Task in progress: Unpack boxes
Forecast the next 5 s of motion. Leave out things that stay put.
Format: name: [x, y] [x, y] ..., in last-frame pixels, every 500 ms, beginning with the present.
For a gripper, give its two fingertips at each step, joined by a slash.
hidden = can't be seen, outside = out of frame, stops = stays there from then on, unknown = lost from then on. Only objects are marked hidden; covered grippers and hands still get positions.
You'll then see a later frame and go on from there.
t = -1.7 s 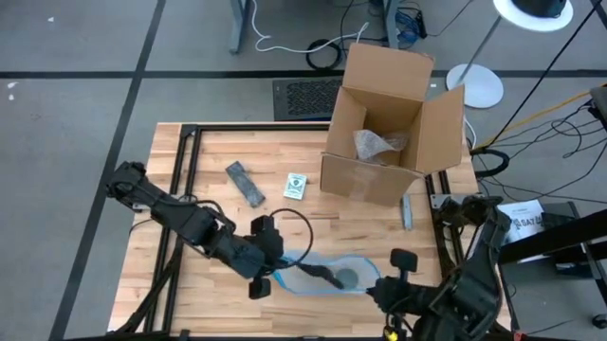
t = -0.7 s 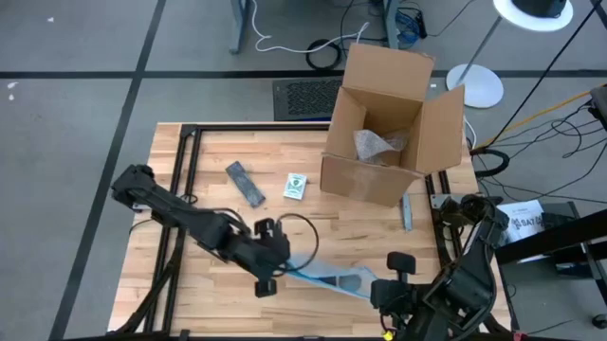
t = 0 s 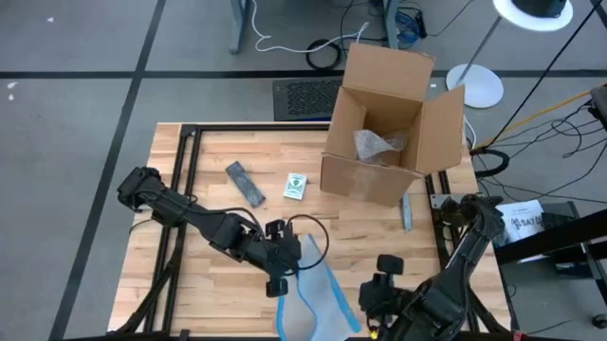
mesh zipper pouch with blue trim: [316, 294] [316, 292] [316, 290] [316, 288] [314, 284] [313, 280] [320, 277] [333, 282] [338, 287] stops
robot's left gripper: [296, 264]/[296, 264] [306, 255]/[306, 255] [309, 254]/[309, 254] [311, 257]/[311, 257] [308, 265]/[308, 265] [306, 267]/[306, 268] [296, 254]/[293, 273] [262, 239]/[263, 256] [266, 231]/[269, 246] [276, 247]/[276, 249] [283, 292]/[281, 295]
robot's right gripper: [361, 298]/[363, 285] [326, 295]/[329, 281] [307, 264]/[312, 252] [310, 257]/[315, 247] [304, 258]/[307, 248] [307, 252]/[307, 251] [324, 243]/[324, 243] [342, 252]/[342, 252] [344, 257]/[344, 257] [344, 254]/[344, 254] [342, 250]/[342, 250]

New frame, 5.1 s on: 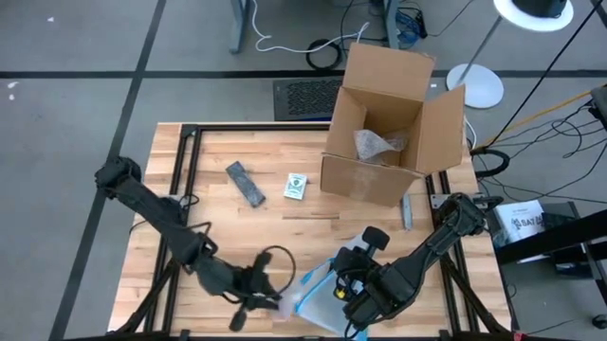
mesh zipper pouch with blue trim: [337, 288] [336, 288] [341, 272] [347, 256] [348, 255] [340, 263] [333, 271] stops
robot's left gripper: [286, 304]/[285, 307] [311, 291]/[311, 294] [323, 251]/[323, 255] [324, 254]/[325, 259] [326, 250]/[327, 259] [330, 250]/[331, 261] [326, 265]/[325, 275] [322, 267]/[319, 290] [307, 261]/[305, 285] [300, 261]/[298, 285] [293, 265]/[292, 287]
robot's right gripper: [342, 250]/[342, 250] [342, 249]/[342, 249] [341, 249]/[341, 249] [331, 251]/[331, 251] [324, 255]/[324, 255] [317, 273]/[317, 273] [311, 277]/[311, 277] [311, 272]/[311, 272] [320, 265]/[320, 265] stops

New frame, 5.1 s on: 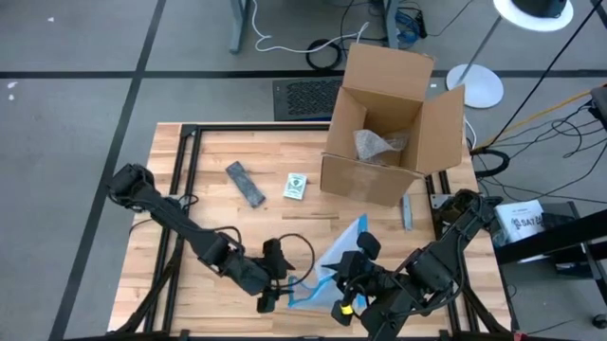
mesh zipper pouch with blue trim: [334, 270] [333, 270] [318, 276] [312, 273] [307, 271] [305, 271] [306, 270] [308, 269] [315, 268] [334, 274] [325, 276]
robot's left gripper: [295, 268]/[294, 291] [297, 275]/[297, 278] [284, 285]/[284, 285] [271, 291]/[271, 291] [269, 291]/[269, 291] [272, 293]/[272, 293] [273, 293]/[273, 293] [274, 294]/[274, 294] [282, 285]/[282, 285] [294, 263]/[291, 282] [266, 211]/[268, 228]
robot's right gripper: [321, 266]/[321, 266] [320, 267]/[320, 267] [336, 262]/[338, 258] [343, 263]/[351, 250] [335, 301]/[336, 286] [308, 303]/[308, 289] [297, 300]/[296, 286] [296, 295]/[295, 285] [310, 299]/[310, 299] [327, 303]/[327, 303] [336, 307]/[336, 307]

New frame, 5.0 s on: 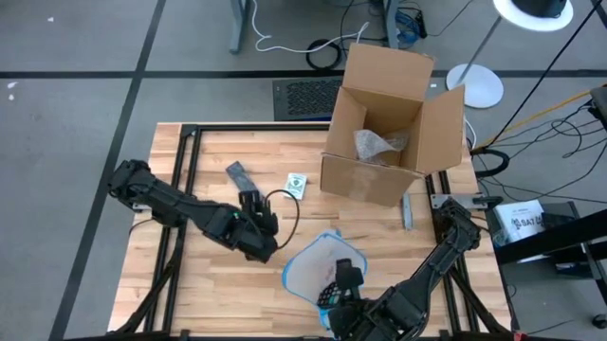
dark bubble-wrapped bar: [245, 184] [245, 184] [245, 184] [245, 184] [246, 186] [253, 194] [257, 196] [257, 196] [261, 197] [268, 197] [274, 197]
robot's left gripper: [266, 211]/[268, 228] [249, 199]/[252, 213] [246, 184]/[257, 192] [243, 182]/[256, 187] [243, 189]/[255, 193] [255, 195]/[255, 195] [269, 211]/[269, 211] [245, 205]/[251, 211] [243, 197]/[256, 207] [256, 202]/[267, 212] [269, 206]/[272, 208]

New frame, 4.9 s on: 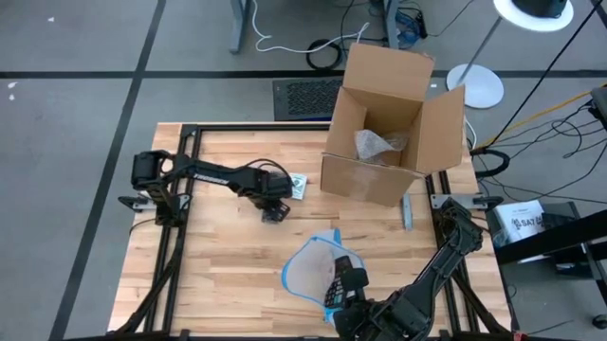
mesh zipper pouch with blue trim: [324, 274] [324, 274] [324, 274] [324, 274] [327, 272] [329, 271] [337, 275] [349, 285] [353, 287] stops
dark bubble-wrapped bar: [273, 198] [278, 195] [286, 197] [312, 242] [324, 265] [327, 273] [343, 279] [358, 290] [360, 293] stops
robot's left gripper: [265, 204]/[272, 210] [274, 204]/[274, 205] [273, 204]/[273, 204] [302, 250]/[302, 250] [312, 268]/[312, 268] [311, 258]/[310, 279] [294, 220]/[298, 240] [291, 205]/[296, 222] [297, 186]/[307, 198] [299, 184]/[314, 197] [297, 184]/[315, 197]
robot's right gripper: [341, 307]/[341, 307] [342, 306]/[342, 306] [343, 305]/[343, 305] [342, 304]/[342, 304] [346, 301]/[346, 301] [348, 299]/[348, 299] [366, 305]/[366, 305] [382, 319]/[382, 319] [386, 323]/[386, 323] stops

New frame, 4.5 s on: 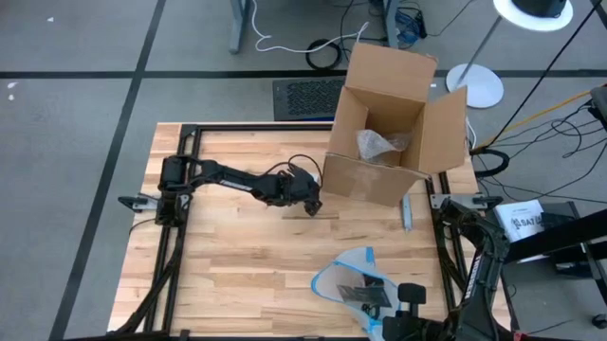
mesh zipper pouch with blue trim: [357, 288] [357, 288] [357, 288] [356, 288] [355, 286] [353, 279] [352, 279] [350, 278] stops
dark bubble-wrapped bar: [363, 296] [363, 296] [363, 296] [363, 295] [360, 293] [356, 284] [353, 285] [350, 282] stops
small white and green card box: [305, 188] hidden hidden hidden [311, 197] [322, 252] [328, 269] [333, 272] [339, 275] stops
robot's left gripper: [299, 184]/[314, 197] [297, 184]/[315, 197] [298, 186]/[312, 196] [295, 190]/[307, 203] [298, 193]/[310, 208] [312, 254]/[313, 275] [317, 260]/[318, 279] [323, 263]/[323, 279] [327, 257]/[327, 277] [310, 238]/[310, 260] [315, 234]/[316, 257]
robot's right gripper: [386, 323]/[386, 323] [386, 323]/[386, 323] [386, 323]/[386, 323] [386, 323]/[386, 323] [381, 319]/[381, 319] [371, 309]/[371, 309] [369, 310]/[369, 310] [366, 308]/[366, 308] stops

